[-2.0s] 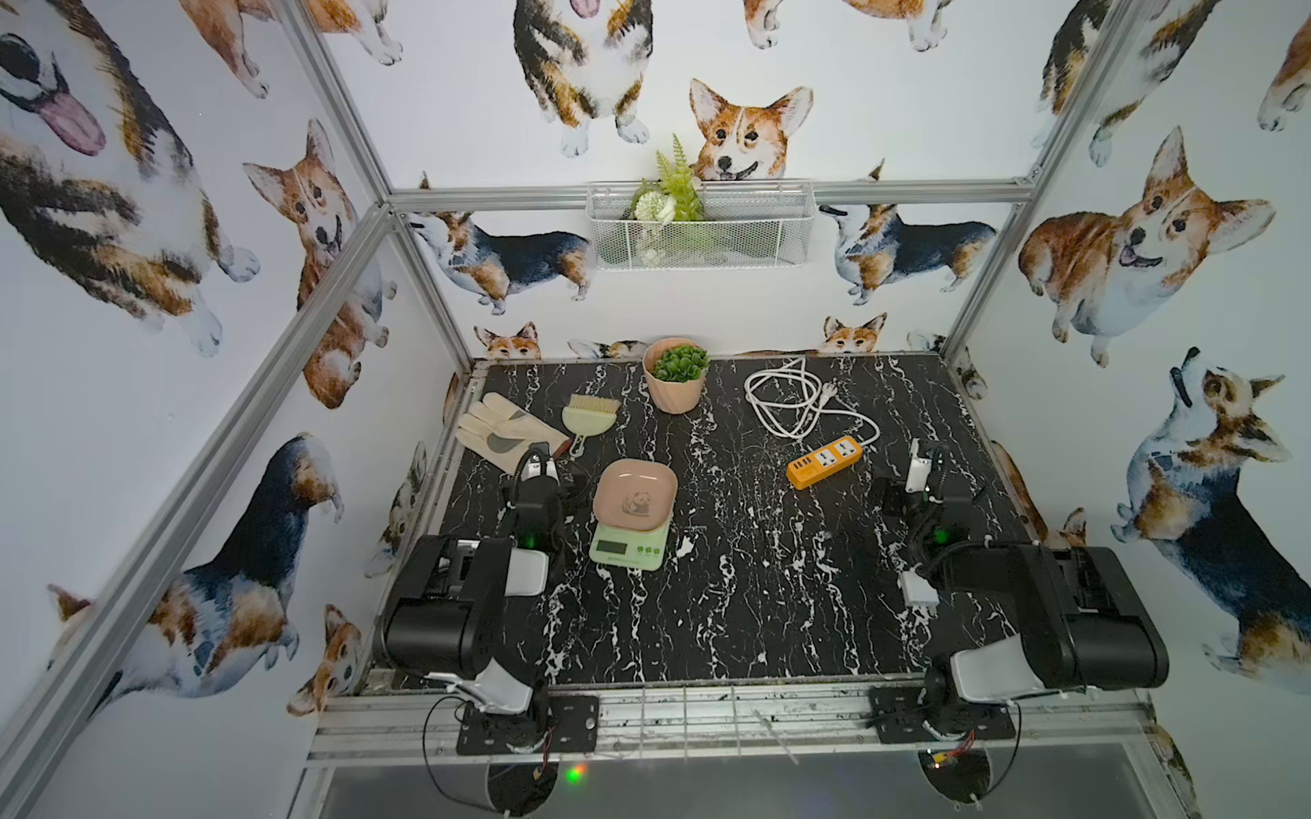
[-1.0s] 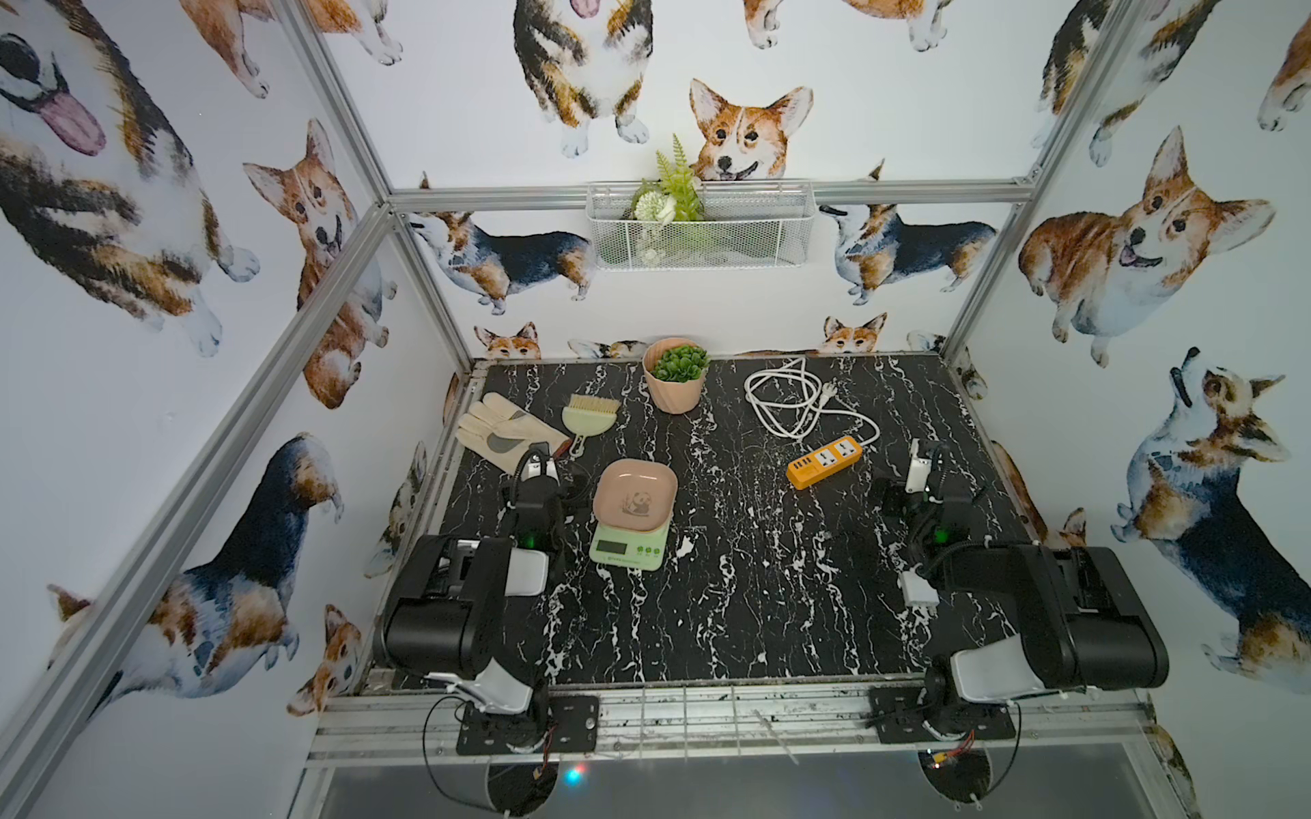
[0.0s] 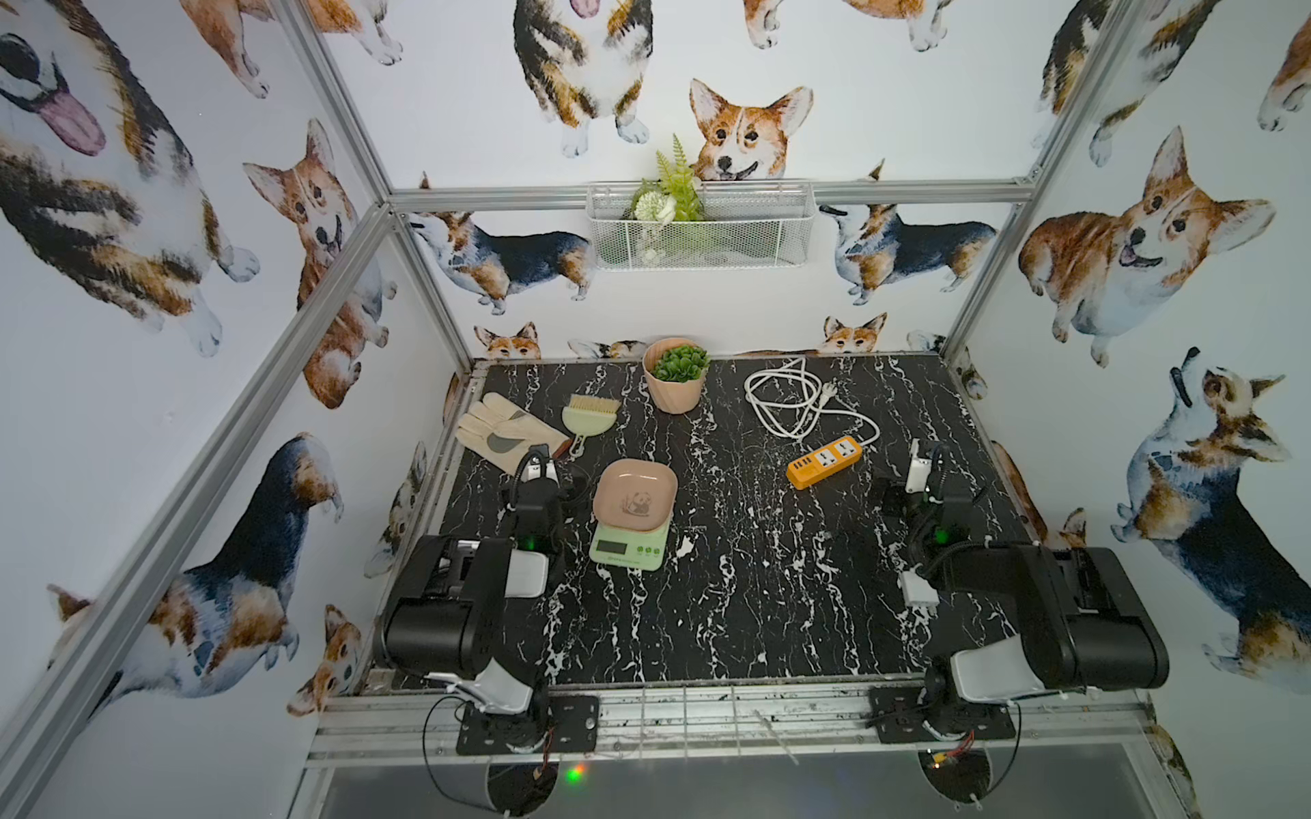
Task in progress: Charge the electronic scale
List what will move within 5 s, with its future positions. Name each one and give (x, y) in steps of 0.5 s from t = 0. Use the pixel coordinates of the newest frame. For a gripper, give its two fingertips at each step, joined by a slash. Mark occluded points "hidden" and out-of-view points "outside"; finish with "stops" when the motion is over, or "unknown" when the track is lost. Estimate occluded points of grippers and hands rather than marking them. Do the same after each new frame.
black charging cable: (844, 545) (844, 545) (844, 545) (844, 545) (844, 545) (844, 545) (843, 540) (837, 517) (831, 504) stops
left gripper: (510, 479)/(580, 479) (496, 447)/(569, 447) (536, 429)/(600, 431) (621, 453)/(665, 459) (667, 465)/(695, 479) (694, 473)/(707, 496) (724, 476)/(726, 505) (771, 460)/(770, 482) (798, 450)/(796, 464) stops
right gripper: (875, 487)/(909, 477) (887, 463)/(913, 445) (900, 466)/(920, 446) (903, 519)/(921, 497) (891, 534)/(909, 519) (874, 533)/(891, 530) (858, 524)/(873, 529) (848, 485)/(852, 479) (831, 469)/(832, 461) stops

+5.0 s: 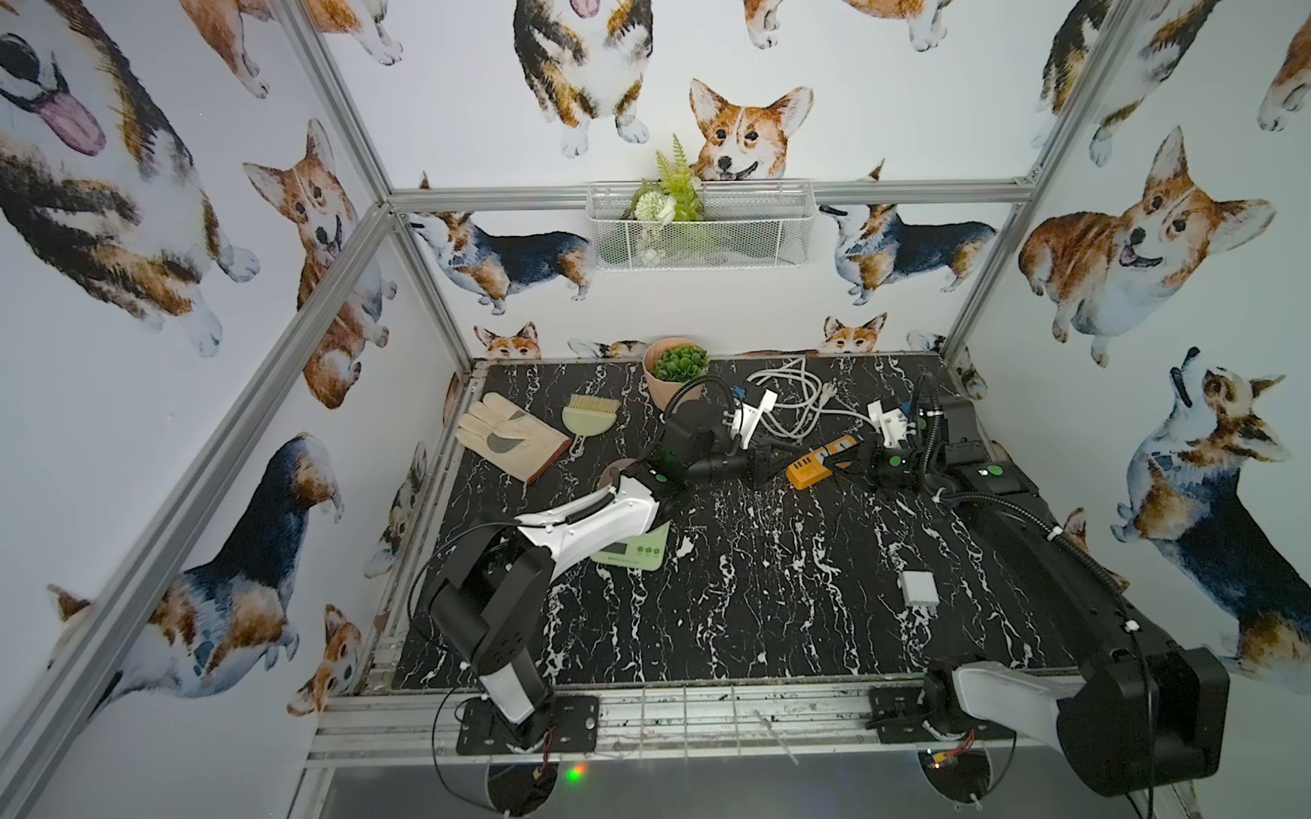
left gripper: (803, 450)/(801, 459) (805, 444)/(805, 452) (795, 446)/(795, 457) (797, 444)/(797, 452) (796, 444)/(796, 452) (795, 444)/(795, 452) (820, 456)/(821, 474) (884, 485)/(885, 526) (948, 514)/(950, 579) (960, 526)/(959, 593) (947, 533)/(940, 593)
right gripper: (828, 465)/(828, 457) (826, 450)/(826, 442) (813, 428)/(813, 420) (803, 439)/(803, 430) (800, 442)/(800, 433) (798, 445)/(798, 435) (817, 434)/(817, 424) (867, 404)/(869, 395) (918, 374)/(920, 366) stops

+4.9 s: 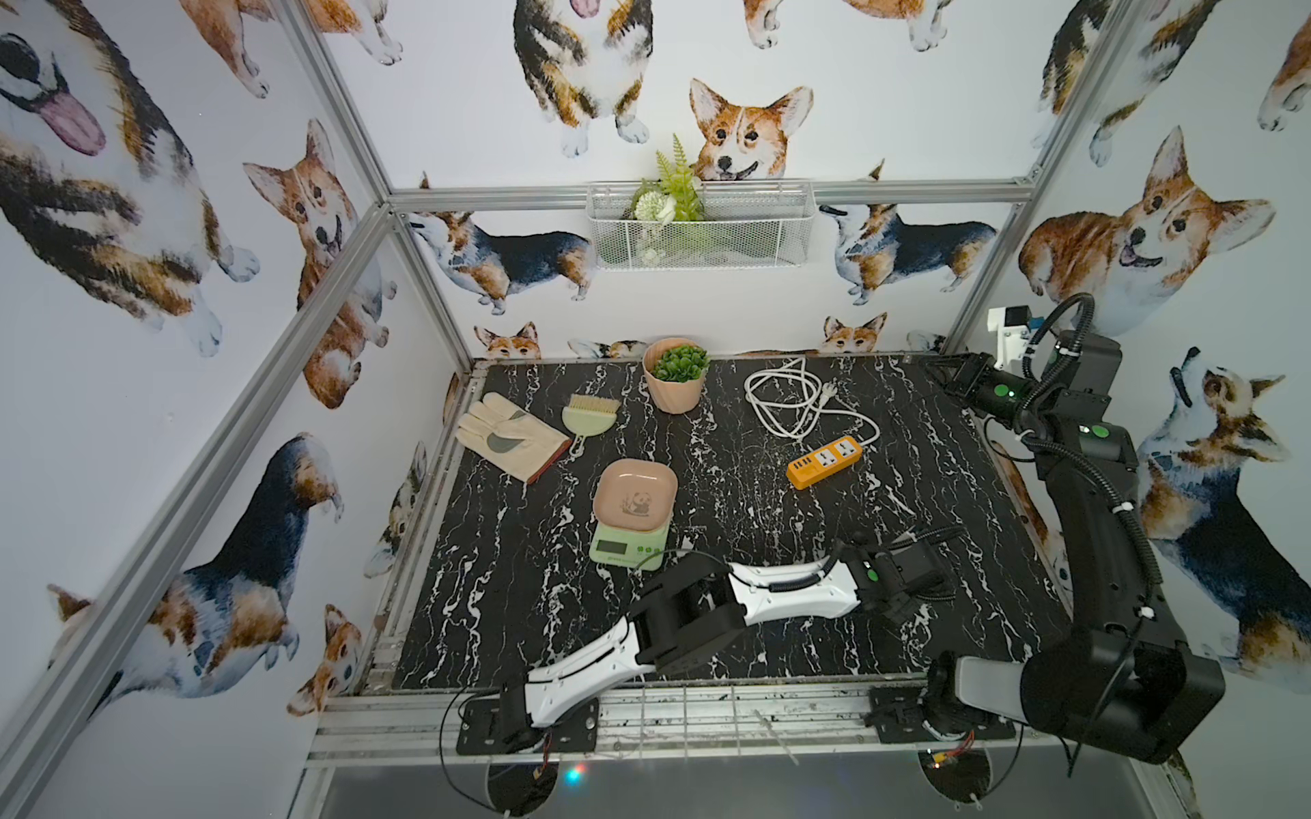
white charger adapter: hidden (897, 557) (903, 559) (894, 563) (885, 566) (798, 493) (739, 447) (726, 441) (722, 443) stops
black charging cable: (819, 508) (819, 508) (819, 508) (819, 508) (819, 508) (826, 491) (814, 486) (803, 489) (792, 494) (781, 499) (775, 500)
left gripper: (959, 532)/(955, 596) (903, 536)/(881, 584) (907, 545)/(889, 577) (901, 550)/(881, 577) (894, 556)/(872, 577) (793, 485)/(795, 505) (729, 441)/(739, 461) (716, 435)/(725, 455) (712, 435)/(719, 456) stops
right gripper: (926, 373)/(928, 364) (918, 375)/(920, 367) (916, 377)/(918, 369) (913, 379)/(915, 370) (910, 380)/(912, 372) (857, 387)/(858, 379) (813, 404)/(813, 396) (792, 415)/(792, 406) (777, 423)/(776, 415) (761, 432)/(759, 424) (751, 434)/(749, 426)

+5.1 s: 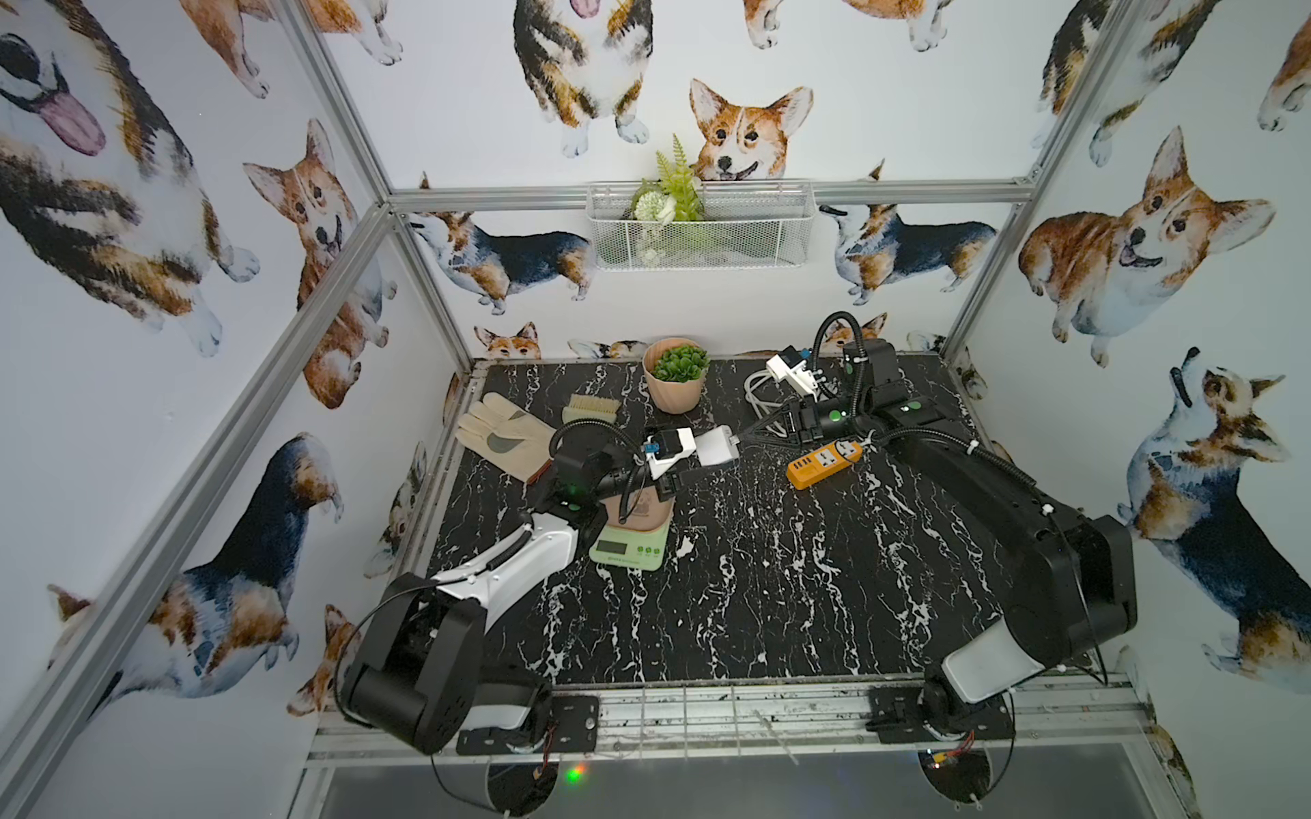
white charger adapter: (715, 444) (716, 446) (719, 447) (720, 449) (723, 450) (725, 450) (725, 442) (725, 439) (726, 437) (727, 436) (754, 441)

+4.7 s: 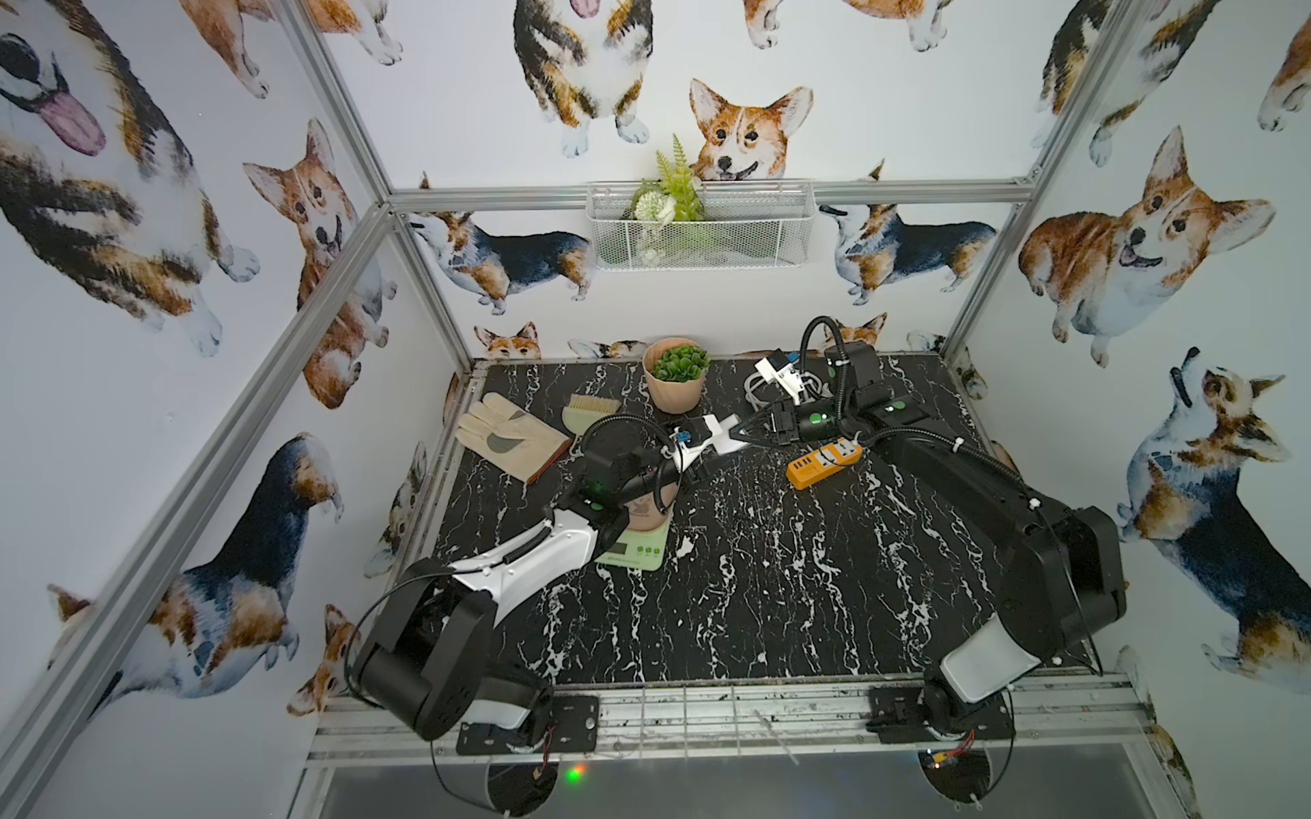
white charger adapter: (727, 436) (772, 444) (816, 452) (860, 461) (835, 452) stops
black charging cable: (774, 498) (793, 504) (811, 510) (830, 516) stops
left gripper: (715, 428)/(723, 450) (705, 455)/(711, 478) (694, 483)/(699, 506) (684, 510)/(686, 534) stops
right gripper: (735, 442)/(731, 426) (775, 446)/(778, 436) (815, 450)/(824, 446) (854, 455)/(871, 457) (833, 442)/(848, 452) stops

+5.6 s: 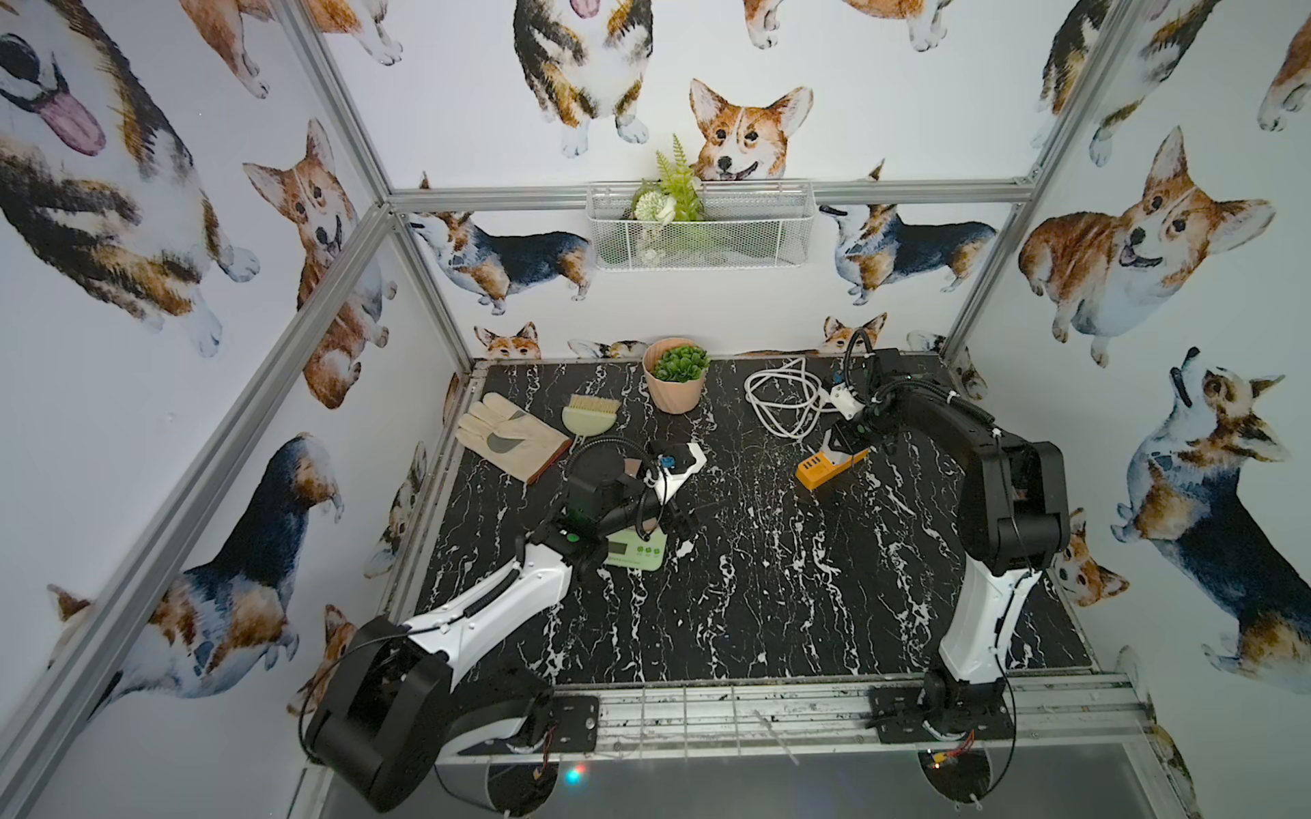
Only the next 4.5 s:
left gripper: (686, 508)/(688, 532) (686, 508)/(688, 532) (686, 508)/(688, 532) (685, 509)/(687, 533) (684, 512)/(686, 536) (688, 508)/(688, 532) (692, 481)/(686, 506) (662, 463)/(658, 493) stops
right gripper: (832, 440)/(846, 450) (830, 440)/(845, 450) (828, 439)/(842, 450) (821, 436)/(836, 447) (811, 436)/(832, 444) (803, 422)/(823, 432) (805, 424)/(817, 440) (791, 469)/(806, 486) (793, 489)/(810, 505) (811, 491)/(828, 502)

